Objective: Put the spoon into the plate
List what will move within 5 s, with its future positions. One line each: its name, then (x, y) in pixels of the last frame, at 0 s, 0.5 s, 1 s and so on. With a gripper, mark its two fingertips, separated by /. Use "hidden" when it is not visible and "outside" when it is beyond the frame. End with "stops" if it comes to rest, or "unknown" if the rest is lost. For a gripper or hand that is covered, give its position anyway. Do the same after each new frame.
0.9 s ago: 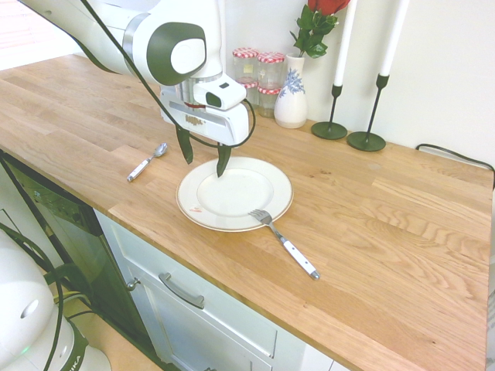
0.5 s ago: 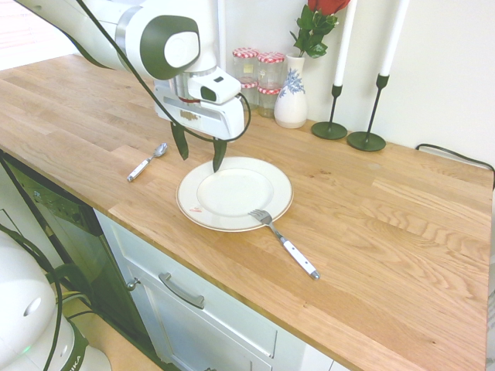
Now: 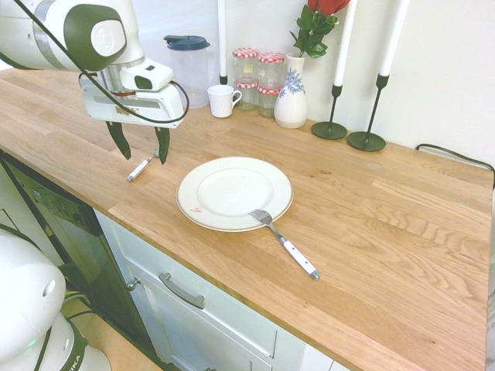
white-handled spoon: (147, 162) (147, 162) (146, 162) (145, 162) (144, 161) (145, 154) (151, 123) (191, 112) (226, 151) (233, 178) (244, 184)
gripper: (163, 160)/(131, 156) (142, 169)/(114, 164) (147, 166)/(122, 160) (148, 165)/(130, 160) (142, 164)/(136, 162) (141, 157)/(140, 157) (145, 119)/(144, 119) (189, 109)/(188, 108) (226, 150)/(225, 149) (230, 175)/(229, 175) (243, 182)/(242, 182)

